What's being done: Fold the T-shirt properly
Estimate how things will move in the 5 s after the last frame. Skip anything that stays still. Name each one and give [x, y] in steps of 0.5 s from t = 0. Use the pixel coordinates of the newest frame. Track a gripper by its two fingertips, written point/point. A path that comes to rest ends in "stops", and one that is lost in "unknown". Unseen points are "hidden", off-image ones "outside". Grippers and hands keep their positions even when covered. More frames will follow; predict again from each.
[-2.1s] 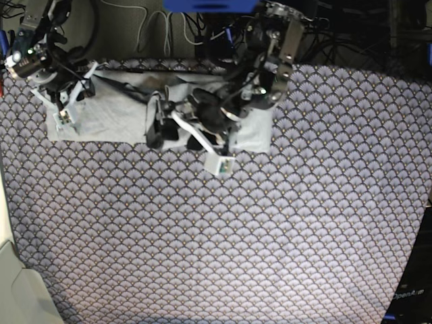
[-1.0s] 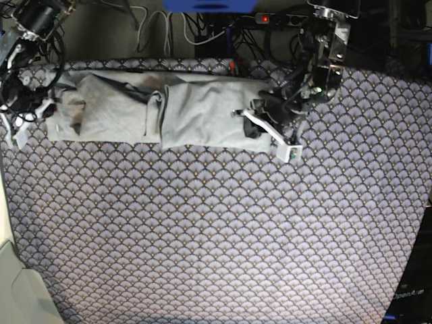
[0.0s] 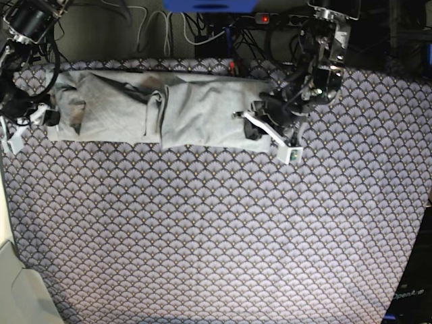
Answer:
robot's left gripper: [245, 136]/[245, 136] [245, 136]/[245, 136] [245, 135]/[245, 135] [245, 135]/[245, 135] [278, 154]/[278, 154] [295, 143]/[295, 143] [295, 145]/[295, 145] [296, 142]/[295, 142] stops
robot's right gripper: [57, 121]/[45, 120] [56, 112]/[44, 110] [60, 110]/[49, 109] [61, 109]/[59, 108] [68, 116]/[66, 116] [70, 114]/[68, 114] [64, 109]/[59, 109] [57, 110]/[47, 110] [59, 108]/[44, 107] [58, 109]/[44, 106] [61, 109]/[48, 105]

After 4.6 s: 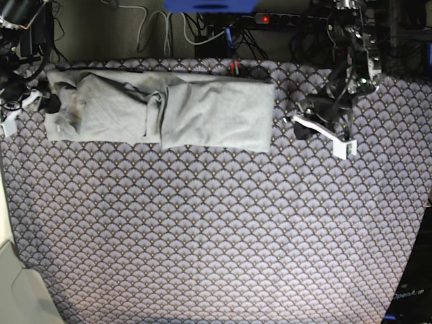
grey T-shirt with black lettering: [161, 111] [161, 111] [161, 111] [161, 111] [162, 111] [165, 113] [191, 113] [204, 116] [217, 119] [219, 118] [222, 110]
robot's left gripper: [296, 138]/[296, 138] [296, 139]/[296, 139] [296, 139]/[296, 139] [296, 136]/[295, 136] [296, 137]/[296, 137] [325, 133]/[325, 133] [378, 128]/[378, 128] [380, 120]/[380, 120] stops
robot's right gripper: [57, 109]/[43, 107] [65, 110]/[52, 107] [84, 108]/[70, 107] [85, 109]/[71, 107] [76, 110]/[73, 109] [87, 116]/[84, 117] [141, 116]/[138, 117] [196, 135]/[193, 137] [228, 133]/[225, 135] [242, 122]/[238, 125] [245, 126]/[233, 137]

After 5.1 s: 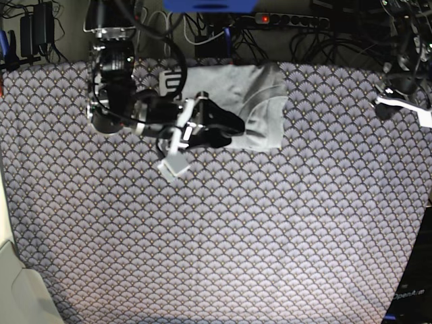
grey T-shirt with black lettering: [222, 108] [222, 109] [221, 110] [221, 110] [220, 111] [218, 116] [208, 138] [203, 165] [203, 178] stops
robot's left gripper: [379, 118]/[379, 119] [379, 113]/[379, 113] [376, 103]/[376, 103] [319, 86]/[319, 87] [264, 78]/[263, 78] [254, 90]/[254, 90] [243, 130]/[243, 131] [237, 188]/[237, 188] [228, 201]/[228, 201] [233, 211]/[233, 211] [251, 219]/[251, 220]
robot's right gripper: [241, 129]/[229, 140] [229, 113]/[217, 124] [216, 134]/[205, 140] [179, 151]/[166, 161] [115, 142]/[114, 142] [103, 127]/[102, 128] [89, 131]/[88, 131] [105, 134]/[104, 135] [160, 131]/[159, 132] [193, 102]/[192, 103] [143, 129]/[142, 130]

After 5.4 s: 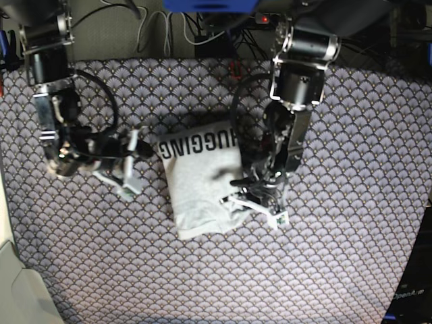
robot's left gripper: [245, 202]/[244, 202] [231, 211]/[231, 211] [283, 205]/[283, 205] [339, 141]/[339, 141] [358, 124]/[358, 124] [364, 122]/[364, 122] [364, 124]/[364, 124] [364, 120]/[364, 120] [368, 126]/[368, 126] [375, 76]/[375, 76] [331, 45]/[330, 45]
robot's right gripper: [151, 151]/[150, 152] [180, 128]/[179, 129] [152, 164]/[152, 165] [219, 160]/[219, 161] [238, 145]/[238, 146] [223, 146]/[223, 146] [237, 161]/[236, 162] [233, 154]/[233, 154] [212, 160]/[211, 160] [129, 111]/[128, 112] [59, 63]/[58, 63]

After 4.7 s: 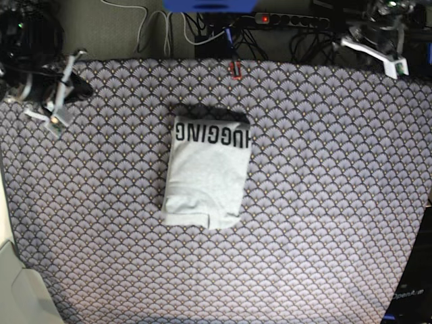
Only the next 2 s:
robot's left gripper: [357, 62]/[357, 62] [332, 37]/[331, 37] [322, 8]/[322, 8] outside [300, 3]/[299, 3]
robot's right gripper: [91, 94]/[90, 95] [47, 40]/[46, 40] [70, 3]/[69, 4] outside [124, 5]/[123, 5]

